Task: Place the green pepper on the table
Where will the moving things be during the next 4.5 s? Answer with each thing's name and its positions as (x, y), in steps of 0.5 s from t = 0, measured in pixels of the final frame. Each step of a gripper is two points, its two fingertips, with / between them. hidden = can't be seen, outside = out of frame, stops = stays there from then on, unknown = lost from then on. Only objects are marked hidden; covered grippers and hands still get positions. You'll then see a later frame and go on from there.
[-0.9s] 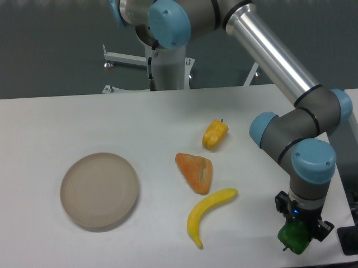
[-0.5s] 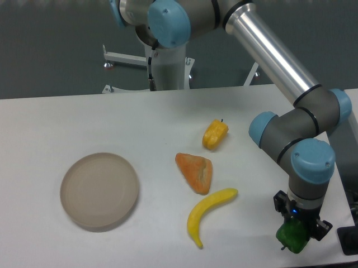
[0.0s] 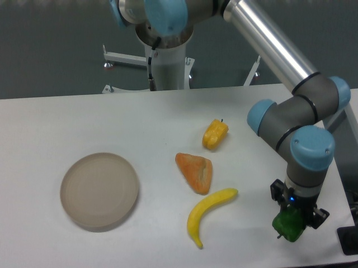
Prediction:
green pepper: (289, 224) (292, 184) (280, 166) (269, 159) (265, 160) stops
gripper: (302, 225)/(289, 216) (304, 186)/(292, 177) (292, 156)/(282, 147) (277, 160)/(265, 153) (272, 159)/(260, 152) (269, 159)/(258, 152) (277, 161)/(253, 146) (294, 158)/(267, 143) (312, 155)/(282, 141) (305, 169)/(275, 153)

